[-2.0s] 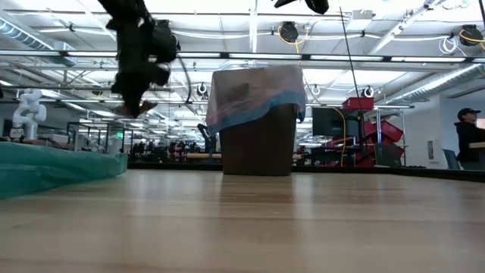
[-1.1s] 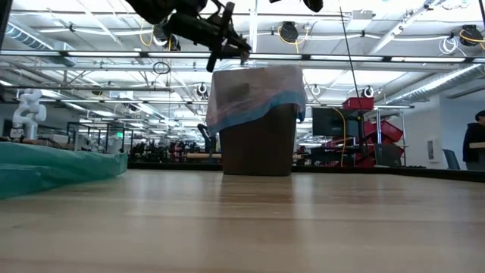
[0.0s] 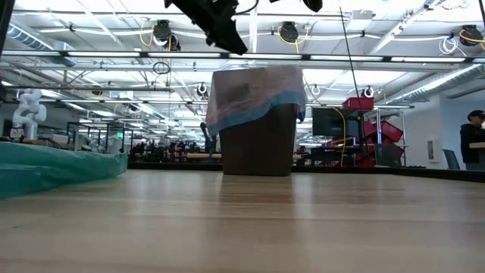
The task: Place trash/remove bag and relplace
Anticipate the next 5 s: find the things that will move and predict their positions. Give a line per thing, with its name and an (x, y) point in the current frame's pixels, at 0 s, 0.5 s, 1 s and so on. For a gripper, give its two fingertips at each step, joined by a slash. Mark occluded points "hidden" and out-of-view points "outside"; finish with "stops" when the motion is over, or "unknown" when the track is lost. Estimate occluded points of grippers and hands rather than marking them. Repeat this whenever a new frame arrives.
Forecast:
brown scrap of trash: hidden hidden hidden hidden (147, 130) (194, 43) hidden hidden hidden hidden hidden
robot's left gripper: (242, 53)/(246, 50) (189, 81)/(191, 83) (121, 122)/(126, 124) (96, 160)/(101, 164) (133, 144)/(133, 144) (194, 33)/(194, 33) (247, 42)/(247, 42) (262, 63)/(263, 56) (253, 40)/(255, 31) outside outside
robot's right gripper: outside/(270, 0) outside outside outside outside (270, 0)/(273, 5) (276, 10)/(279, 14) (272, 4)/(275, 9) (272, 10)/(273, 12) (255, 74)/(255, 74) (256, 95)/(256, 95)

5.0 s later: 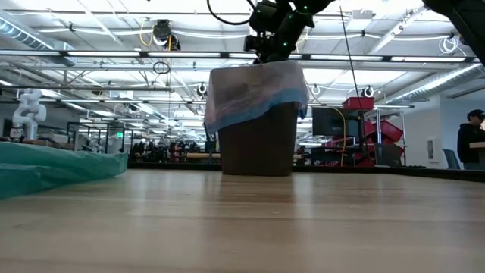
dark trash bin: (257, 121) (266, 111) (265, 109) (266, 109) (268, 109) (268, 109) (266, 108) stops
pink trash bag with blue band: (255, 94) (264, 80) (264, 77) (265, 76) (267, 75) (266, 75) (264, 72) stops
robot's left gripper: outside outside outside outside outside outside outside outside outside (165, 30)/(165, 30) (175, 30)/(175, 30)
robot's right gripper: (256, 95)/(256, 95) (260, 85)/(260, 85) (265, 80)/(265, 80) (267, 84)/(267, 84) (262, 102)/(262, 102) (266, 134)/(266, 134) (256, 119)/(256, 119) (258, 128)/(258, 128) (245, 53)/(245, 53) (273, 30)/(273, 30) (304, 64)/(304, 64)

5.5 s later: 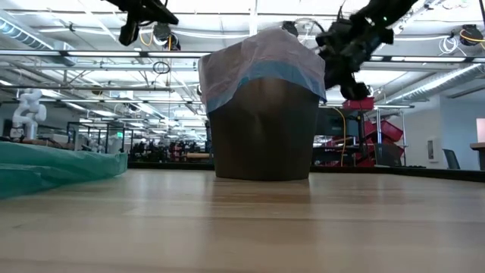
pink trash bag with blue band: (261, 72) (259, 72) (258, 72) (258, 72) (258, 72) (256, 71) (253, 70) (253, 68) (252, 63) stops
robot's left gripper: (177, 22)/(177, 22) (177, 13)/(177, 13) (177, 12)/(177, 12) (180, 6)/(180, 6) (180, 6)/(180, 6) (180, 5)/(180, 5) (181, 8)/(181, 8) (188, 23)/(188, 23) (213, 15)/(213, 4) (239, 23)/(239, 10) (241, 30)/(240, 18)
robot's right gripper: (316, 90)/(317, 91) (302, 97)/(309, 111) (295, 87)/(295, 87) (298, 53)/(298, 53) (282, 84)/(285, 98) (270, 69)/(270, 70) (259, 31)/(259, 31) (259, 25)/(259, 25) (257, 7)/(257, 7) (255, 1)/(255, 1) (254, 0)/(254, 0)

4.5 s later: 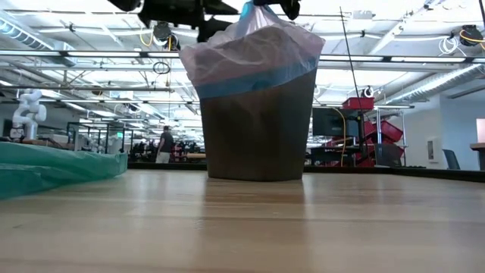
robot's left gripper: (237, 23)/(237, 10) (241, 30)/(240, 18) (243, 28)/(242, 15) (244, 26)/(243, 14) (242, 24)/(242, 24) (231, 3)/(231, 3) (225, 13)/(225, 13) (226, 13)/(226, 13) (224, 12)/(224, 12) stops
robot's right gripper: (255, 1)/(255, 1) (255, 1)/(255, 1) outside outside (259, 13)/(259, 13) (268, 27)/(271, 32) outside/(251, 1) (236, 7)/(240, 10) (291, 43)/(293, 50) (289, 63)/(292, 69) (295, 41)/(297, 47)

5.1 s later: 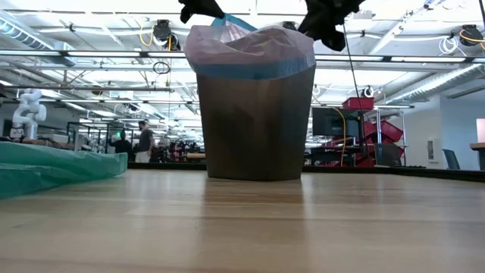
pink trash bag with blue band: (251, 57) (251, 57) (251, 56) (250, 55) (249, 53) (248, 53) (247, 52) (246, 48) stops
robot's left gripper: (222, 15)/(222, 15) (222, 15)/(222, 15) (222, 16)/(222, 16) (217, 24)/(217, 24) (211, 30)/(211, 30) (211, 30)/(211, 30) (211, 30)/(211, 30) (201, 38)/(201, 38) (200, 39)/(200, 39) (199, 32)/(199, 32) (195, 30)/(195, 30)
robot's right gripper: (296, 35)/(299, 44) (288, 56)/(291, 63) (299, 53)/(299, 53) (313, 23)/(313, 23) (320, 21)/(320, 22) (319, 23)/(326, 37) (299, 26)/(301, 33) outside outside outside outside/(310, 5)

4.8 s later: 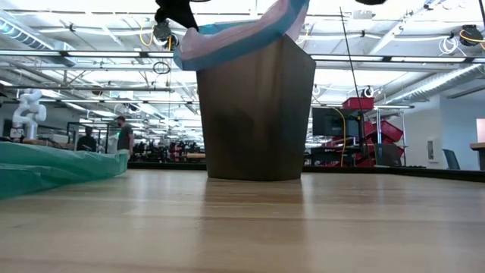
pink trash bag with blue band: (246, 46) (246, 46) (245, 46) (245, 44) (245, 41) (247, 40) (246, 39) (243, 39) (241, 39) (238, 37) (235, 30)
robot's left gripper: (196, 30)/(196, 30) (197, 27)/(197, 27) (197, 26)/(197, 26) (197, 26)/(197, 26) (196, 27)/(196, 27) (194, 30)/(194, 30) (188, 24)/(188, 24) (184, 18)/(184, 18) stops
robot's right gripper: outside (300, 9)/(306, 25) (287, 15)/(294, 36) (276, 2)/(278, 15) outside outside outside outside/(339, 9) outside/(325, 19) (255, 8)/(261, 25) outside

